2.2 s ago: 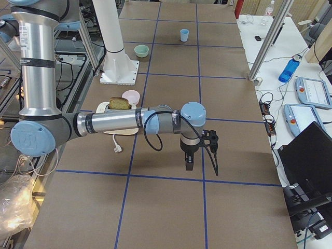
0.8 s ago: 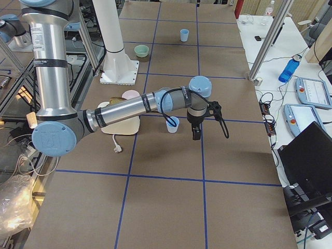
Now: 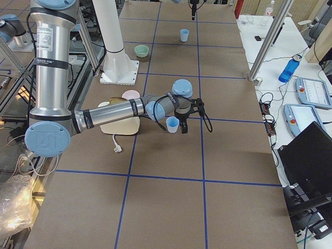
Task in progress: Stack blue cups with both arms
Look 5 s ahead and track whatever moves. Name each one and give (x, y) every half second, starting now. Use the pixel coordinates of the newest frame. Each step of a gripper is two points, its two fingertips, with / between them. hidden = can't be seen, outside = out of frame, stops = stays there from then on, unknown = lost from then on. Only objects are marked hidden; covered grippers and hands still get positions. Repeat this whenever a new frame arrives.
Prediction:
light blue cup: (184, 35) (184, 35) (184, 35) (184, 35) (184, 35) (184, 35) (184, 35) (185, 35) (186, 36) (187, 36) (189, 41)
robot's left gripper: (192, 16)/(192, 20) (188, 20)/(187, 24) (186, 23)/(185, 28) (185, 26)/(183, 30) (185, 26)/(183, 31) (184, 28)/(183, 32) (184, 30)/(183, 32) (184, 31)/(184, 32) (184, 31)/(184, 31) (186, 32)/(186, 32) (189, 35)/(189, 35)
robot's right gripper: (180, 118)/(183, 132) (174, 121)/(178, 135) (170, 122)/(174, 134) (171, 122)/(174, 134) (172, 121)/(176, 132) (174, 122)/(177, 133) (173, 123)/(176, 132) (173, 126)/(175, 131) (174, 128)/(174, 129) stops

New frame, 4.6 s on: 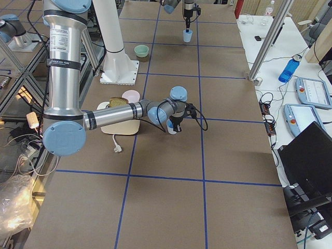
light blue cup: (187, 36) (190, 42) (187, 50) (184, 58) (182, 63) (181, 67) (180, 70) stops
light blue cup: (173, 126) (174, 126) (180, 118) (187, 110) (189, 99) (190, 86) (190, 76) (189, 72) (188, 67) (186, 63) (185, 61)
robot's left gripper: (187, 32)/(187, 32) (189, 37)/(189, 37) (184, 48)/(184, 48) (181, 55)/(181, 56) (181, 61)/(181, 61) (179, 63)/(179, 64) (178, 66)/(179, 66) (179, 66)/(179, 66) (180, 58)/(181, 62) (188, 46)/(188, 50) (194, 36)/(194, 41)
robot's right gripper: (175, 130)/(175, 131) (176, 130)/(176, 130) (182, 124)/(182, 124) (190, 110)/(190, 110) (195, 94)/(195, 95) (194, 82)/(194, 83) (192, 78)/(192, 78) (191, 74)/(191, 75) (189, 69)/(189, 70) (186, 65)/(186, 66) (186, 63)/(186, 64)

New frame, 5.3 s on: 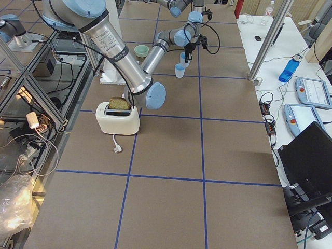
light blue cup: (185, 60) (182, 60) (180, 61) (180, 62) (180, 64) (180, 66) (180, 67) hidden hidden hidden (180, 69)
robot's left gripper: (196, 34)/(196, 38) (196, 32)/(196, 36) (196, 32)/(196, 36) (196, 31)/(196, 36) (196, 31)/(196, 36) (196, 31)/(196, 36) (196, 31)/(196, 36) (197, 30)/(197, 34) (202, 19)/(201, 23) (205, 5)/(203, 9) outside
robot's right gripper: (185, 62)/(185, 62) (183, 63)/(183, 64) (182, 63)/(182, 64) (180, 64)/(181, 64) (182, 65)/(182, 66) (182, 66)/(182, 66) (181, 65)/(182, 68) (182, 61)/(184, 70) (197, 74)/(199, 85) (208, 103)/(211, 115) (202, 137)/(203, 154)

